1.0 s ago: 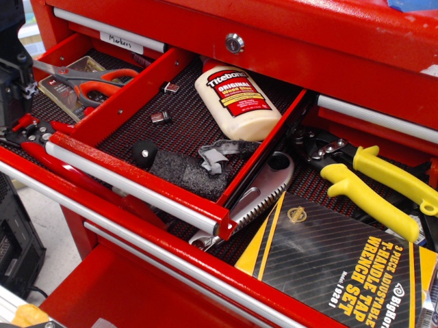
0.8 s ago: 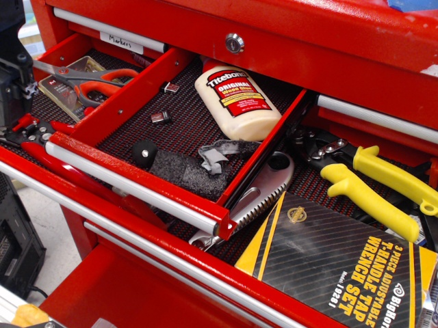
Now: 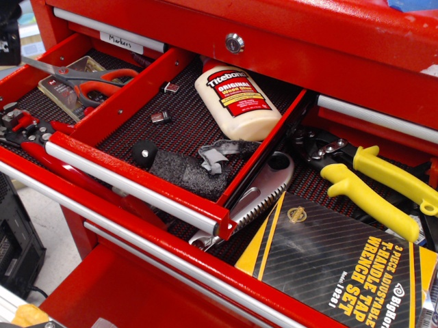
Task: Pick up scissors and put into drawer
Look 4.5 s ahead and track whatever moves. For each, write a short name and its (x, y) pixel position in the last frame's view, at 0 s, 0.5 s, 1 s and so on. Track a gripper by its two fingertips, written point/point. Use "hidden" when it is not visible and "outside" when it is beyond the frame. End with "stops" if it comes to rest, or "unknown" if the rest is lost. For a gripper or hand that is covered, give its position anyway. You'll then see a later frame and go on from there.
orange and grey scissors: (79, 77) (79, 77) (79, 77) (79, 77) (79, 77) (72, 78) (48, 42) hidden (161, 66) (176, 114)
black robot gripper: (10, 66)/(18, 59) (36, 74)/(49, 37) (55, 77)/(77, 44) (64, 88)/(84, 57) (72, 105)/(90, 73) (56, 94)/(68, 77) (18, 50)/(27, 44) outside (160, 81)/(152, 76) (172, 120)/(162, 115)

